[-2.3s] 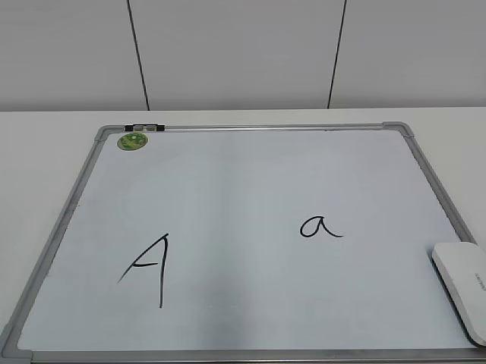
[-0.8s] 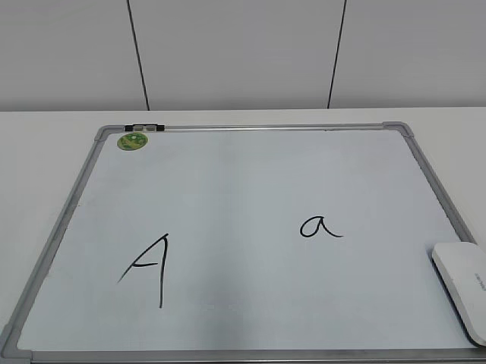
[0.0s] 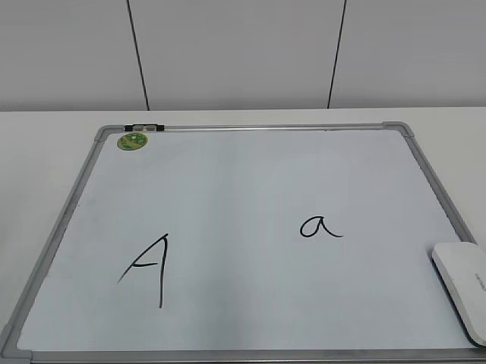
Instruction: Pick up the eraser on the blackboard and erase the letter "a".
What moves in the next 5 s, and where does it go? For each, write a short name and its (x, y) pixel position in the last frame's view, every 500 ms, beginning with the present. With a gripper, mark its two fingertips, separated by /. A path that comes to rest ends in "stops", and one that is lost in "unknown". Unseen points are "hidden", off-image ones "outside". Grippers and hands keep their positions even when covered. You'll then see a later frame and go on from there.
robot's left gripper: outside outside (14, 161)/(61, 167) (50, 188)/(90, 195) (57, 188)/(94, 186) (79, 188)/(99, 184) (85, 196)/(98, 192) (83, 197)/(96, 194) (89, 201)/(96, 199) stops

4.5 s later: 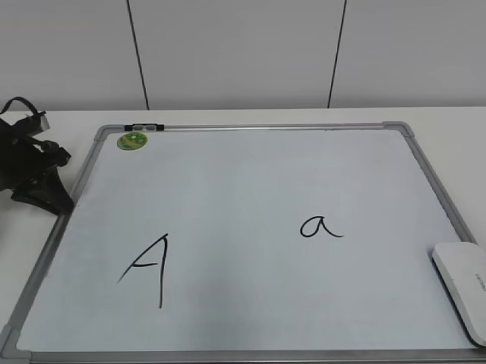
white board eraser: (472, 293) (472, 293) (472, 293) (472, 293) (472, 293) (472, 293) (472, 291) (465, 266) (411, 217) (385, 217) (359, 216)
robot's right gripper: outside outside outside (469, 279)/outside (453, 295)/outside (453, 293)/outside (453, 293)/outside (452, 272)/outside (385, 213)/(420, 206) (338, 203)/(368, 195) (335, 217)/(362, 206)

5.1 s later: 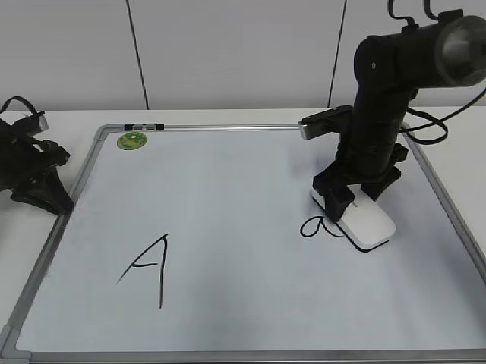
white board eraser: (353, 216) (297, 233) (293, 232) (329, 214) (359, 176) (416, 143) (420, 161) (424, 180) (427, 195) stops
robot's right gripper: (331, 219)/(357, 206) (266, 240)/(290, 221) (271, 236)/(294, 218) (310, 217)/(335, 203) (337, 182)/(364, 167) (387, 141)/(421, 133) (413, 160)/(450, 156) (404, 195)/(439, 192) (407, 191)/(442, 189) (409, 192)/(445, 191) (407, 186)/(449, 185)

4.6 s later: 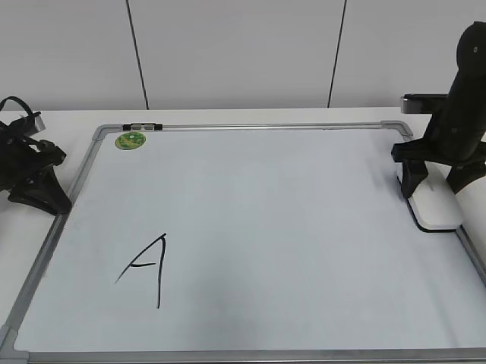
robot's left gripper: (85, 201)/(88, 200) (83, 201)/(88, 199) (59, 168)/(85, 161) (35, 69)/(68, 65) outside outside outside outside outside stops
robot's right gripper: (409, 194)/(444, 193) (407, 171)/(449, 169) (423, 91)/(467, 88) (475, 51)/outside outside outside stops

